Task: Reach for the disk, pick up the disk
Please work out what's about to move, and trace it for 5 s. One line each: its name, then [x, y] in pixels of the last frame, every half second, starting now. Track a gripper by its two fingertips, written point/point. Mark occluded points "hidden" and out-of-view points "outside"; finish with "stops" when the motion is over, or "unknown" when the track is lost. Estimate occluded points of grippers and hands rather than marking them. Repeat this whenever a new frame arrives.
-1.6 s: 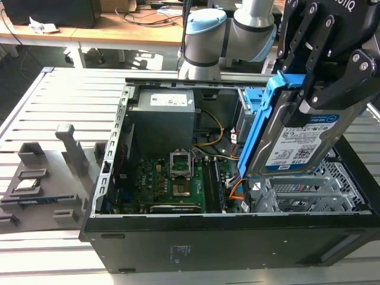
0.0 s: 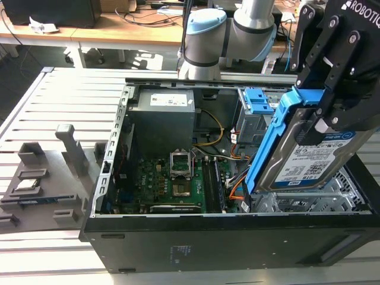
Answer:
hard disk in blue caddy: [312, 140] [313, 140] [313, 140] [318, 139] [325, 139] [333, 138] [338, 138] [343, 137] [349, 137] [354, 137] [355, 138]
gripper: [299, 117]/[311, 136] [301, 119]/[312, 138] [301, 119]/[311, 138] [305, 117]/[314, 136] [313, 118]/[323, 137] [321, 119]/[332, 137] [329, 119]/[340, 137] [332, 118]/[344, 136] [337, 117]/[348, 135] [342, 118]/[354, 135] [343, 120]/[355, 137]

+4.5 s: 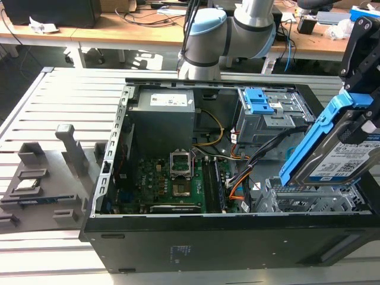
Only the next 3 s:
hard disk in blue caddy: [354, 137] [355, 138] [355, 141] [354, 143] [353, 146] [351, 148] [349, 149]
gripper: [342, 118]/[354, 135] [343, 120]/[355, 137] [342, 122]/[354, 140] [340, 125]/[351, 143] [339, 127]/[350, 145] [337, 130]/[348, 147] [333, 130]/[344, 148]

